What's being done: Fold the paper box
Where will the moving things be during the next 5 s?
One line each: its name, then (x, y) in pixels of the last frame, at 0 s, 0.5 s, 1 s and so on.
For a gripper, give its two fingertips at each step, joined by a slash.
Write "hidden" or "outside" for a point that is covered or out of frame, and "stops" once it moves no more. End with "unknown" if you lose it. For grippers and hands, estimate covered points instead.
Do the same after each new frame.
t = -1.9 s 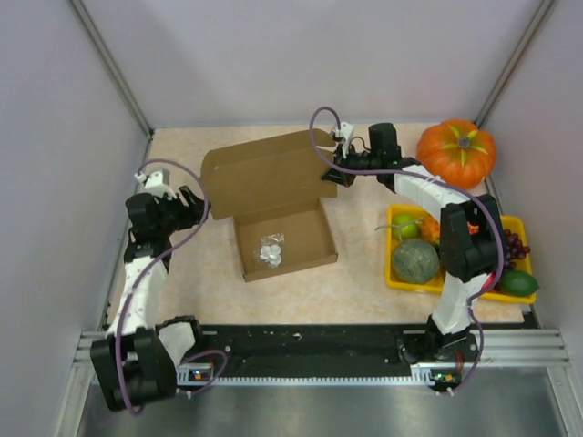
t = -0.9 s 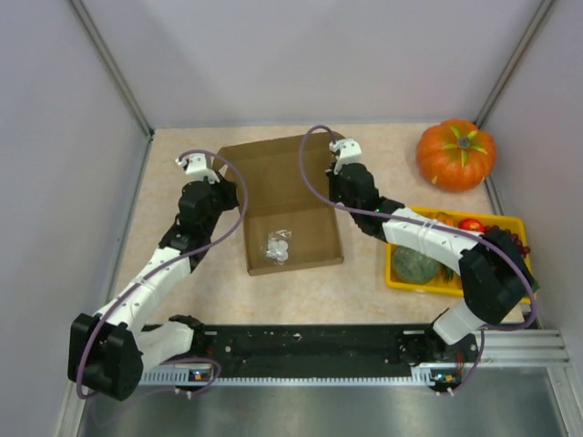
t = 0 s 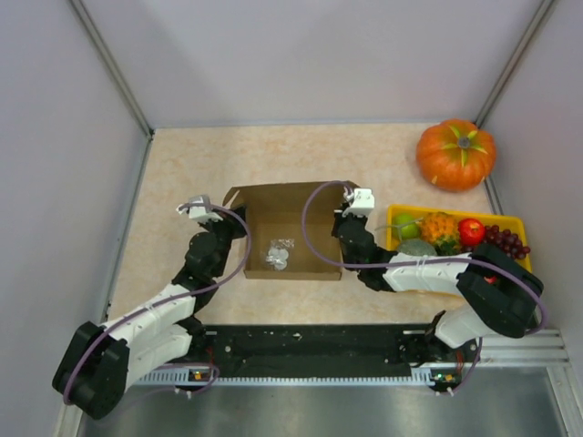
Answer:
brown cardboard box: (292, 229) (293, 235) (291, 239) (288, 237) (286, 240) (287, 255) (281, 259) (278, 270) (288, 265) (285, 256) (296, 254)
small clear bag of white parts: (279, 255) (278, 255) (276, 255) (276, 243) (272, 236) hidden hidden hidden hidden hidden hidden
robot's left gripper: (244, 205)/(244, 205) (244, 212)/(244, 212) (245, 212)/(245, 212) (243, 215)/(243, 215) (242, 220)/(242, 220) (239, 240)/(253, 237) (221, 261)/(228, 262) (274, 254)/(277, 253) (263, 246)/(278, 245) (234, 252)/(252, 243) (252, 264)/(266, 255)
robot's right gripper: (341, 207)/(341, 207) (340, 223)/(340, 223) (339, 230)/(343, 230) (340, 266)/(367, 258) (290, 171)/(314, 172) (263, 223)/(278, 228) (264, 235)/(275, 237) (296, 260)/(309, 256) (323, 281)/(341, 283) (320, 213)/(341, 213) (325, 248)/(347, 246)

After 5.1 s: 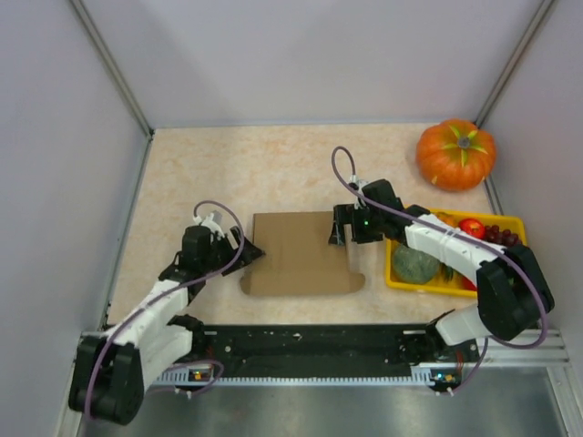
brown cardboard box: (301, 254) (301, 254) (301, 254) (301, 253) (304, 249) (307, 242) (307, 239) (306, 238) (307, 239) (301, 249) (299, 249)
robot's left gripper: (247, 261)/(263, 252) (243, 271)/(264, 266) (238, 256)/(260, 249) (230, 257)/(244, 238) (236, 267)/(247, 246) (249, 266)/(256, 247) (250, 244)/(251, 231) (257, 253)/(261, 239) (270, 251)/(271, 242) (265, 265)/(263, 248) (260, 271)/(256, 245)
robot's right gripper: (330, 242)/(355, 239) (337, 270)/(362, 262) (325, 285)/(349, 264) (310, 296)/(313, 277) (310, 277)/(310, 277) (317, 267)/(317, 267) (316, 266)/(316, 266) (318, 264)/(318, 264) (312, 282)/(321, 260) (303, 282)/(315, 250) (302, 264)/(306, 242)

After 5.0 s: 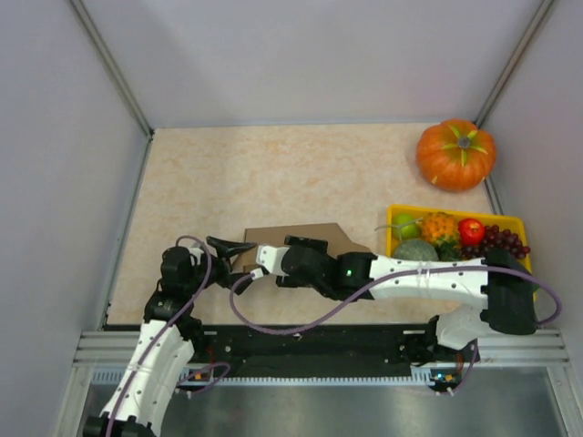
brown cardboard box: (299, 249) (297, 232) (296, 216) (299, 213) stops
robot's left gripper: (260, 271)/(256, 245) (201, 229)/(216, 207) (224, 220)/(245, 222) (233, 188)/(249, 195) (239, 192)/(248, 197) (247, 191)/(247, 191) (249, 195)/(249, 195) (251, 194)/(251, 194) (256, 191)/(256, 191) (254, 190)/(254, 190) (251, 189)/(251, 189)
robot's right gripper: (302, 263)/(306, 241) (304, 235)/(309, 213) (300, 215)/(305, 195) (301, 211)/(305, 192) (301, 211)/(306, 192) (304, 213)/(320, 188) (345, 212)/(369, 198) (356, 215)/(367, 210) (365, 216)/(365, 216) stops

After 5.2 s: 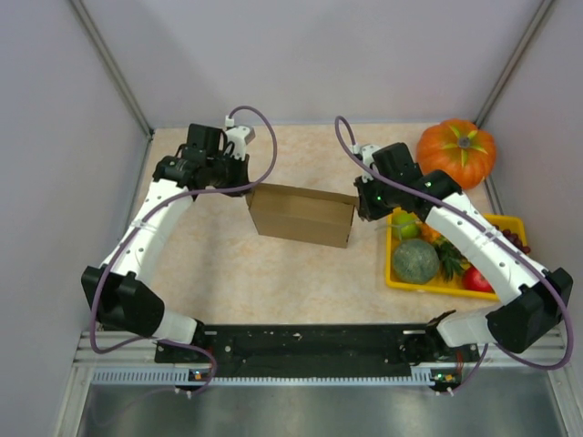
robot's left gripper: (250, 190)/(250, 190) (251, 190)/(251, 190) (251, 191)/(251, 191) (252, 193)/(252, 193) (253, 193)/(253, 193) (254, 194)/(254, 194) (251, 197)/(251, 197) (250, 196)/(250, 196) (242, 213)/(257, 213) (249, 177)/(249, 177) (263, 197)/(263, 197)
robot's right gripper: (361, 213)/(361, 213) (356, 217)/(356, 217) (352, 215)/(352, 215) (353, 211)/(353, 211) (355, 208)/(355, 208) (357, 206)/(357, 206) (349, 207)/(373, 204) (325, 171)/(328, 174) (323, 194)/(325, 196) stops

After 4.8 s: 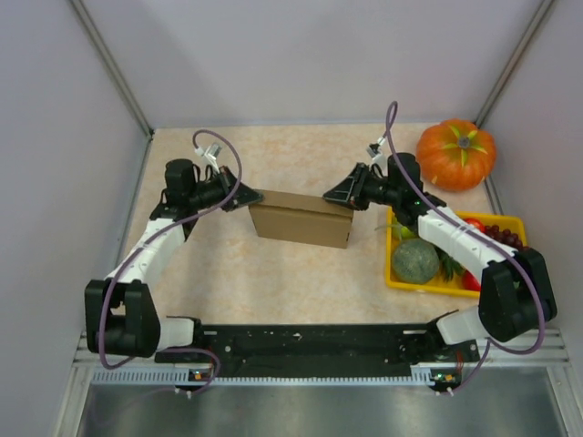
brown cardboard box: (301, 218) (302, 218) (302, 218) (300, 217) (300, 216) (300, 216) (300, 216) (302, 226) (309, 254) (310, 255) (310, 232)
robot's left gripper: (262, 195)/(262, 195) (262, 197)/(262, 197) (261, 196)/(261, 196) (257, 185)/(258, 185) (254, 194)/(254, 194) (242, 180)/(248, 178) (224, 189)/(240, 185) (246, 206)/(252, 203) (228, 242)/(246, 236) (260, 261)/(274, 253) (269, 249)/(278, 241)
robot's right gripper: (324, 196)/(327, 198) (327, 189)/(330, 191) (337, 199)/(340, 201) (341, 211)/(343, 212) (341, 207)/(343, 209) (344, 194)/(349, 196) (345, 205)/(365, 209) (345, 212)/(351, 214) (353, 258)/(368, 262) (345, 248)/(364, 249) (331, 210)/(345, 211)

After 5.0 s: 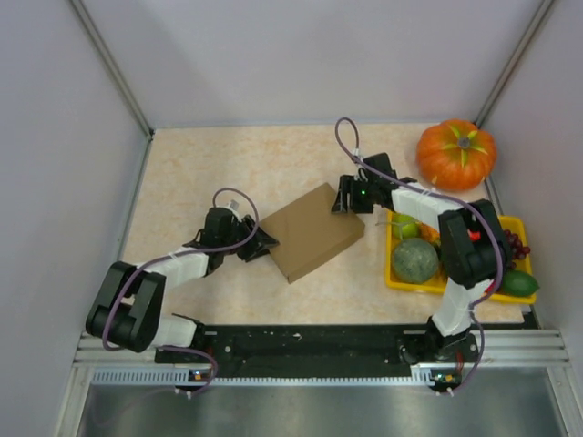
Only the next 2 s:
brown cardboard box: (311, 232) (287, 214) (287, 214) (242, 195) (202, 178)
robot's left gripper: (270, 249)/(278, 242) (254, 210)/(278, 211) (304, 210)/(322, 230) (262, 188)/(275, 197) (207, 157)/(219, 159)
robot's right gripper: (331, 211)/(346, 212) (331, 171)/(358, 173) (395, 182)/(424, 185) (384, 195)/(411, 199) (379, 197)/(405, 201)

